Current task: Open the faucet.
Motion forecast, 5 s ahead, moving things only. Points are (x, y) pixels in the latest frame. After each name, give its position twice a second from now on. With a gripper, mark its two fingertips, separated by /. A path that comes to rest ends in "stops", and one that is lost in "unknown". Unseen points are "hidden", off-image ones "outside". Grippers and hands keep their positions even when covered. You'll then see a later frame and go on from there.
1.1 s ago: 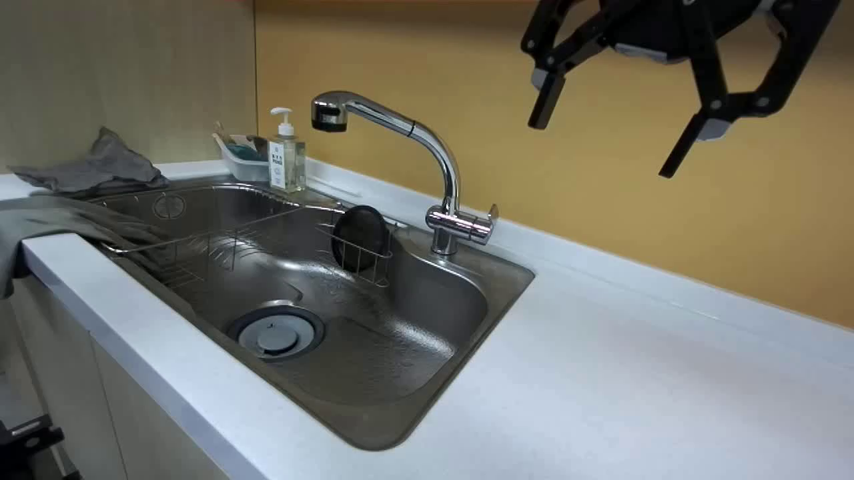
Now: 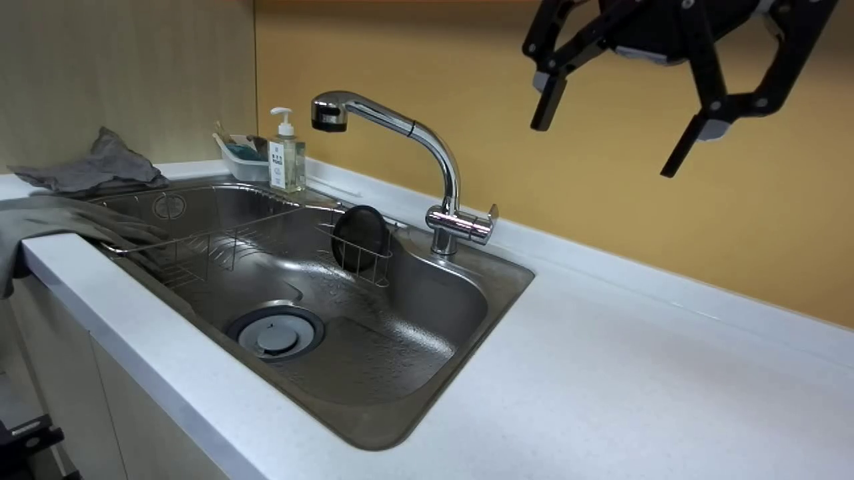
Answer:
black two-finger gripper: (539, 128)/(666, 175) (504, 147)/(598, 179) (466, 165)/(534, 190) (462, 174)/(525, 198) (456, 191)/(513, 213) (457, 200)/(510, 221) (462, 205)/(512, 225) (489, 210)/(538, 229) (496, 216)/(547, 236) (515, 221)/(569, 240) (526, 224)/(582, 243)

